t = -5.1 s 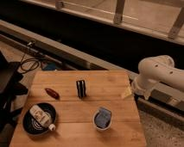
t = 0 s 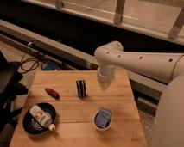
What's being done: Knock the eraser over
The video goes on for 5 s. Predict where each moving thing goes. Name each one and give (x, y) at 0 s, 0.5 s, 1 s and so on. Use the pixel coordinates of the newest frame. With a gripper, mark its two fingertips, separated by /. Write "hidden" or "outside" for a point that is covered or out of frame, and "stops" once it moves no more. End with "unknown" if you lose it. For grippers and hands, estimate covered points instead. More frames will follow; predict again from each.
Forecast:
robot's right gripper: (104, 89)/(106, 89) (101, 88)/(103, 88) (98, 88)/(100, 87) (96, 86)/(98, 85) (95, 84)/(97, 83) (92, 81)/(94, 80) (90, 78)/(92, 77) (82, 78)/(84, 78) (81, 80)/(83, 79) (81, 81)/(83, 80) (81, 81)/(83, 81)

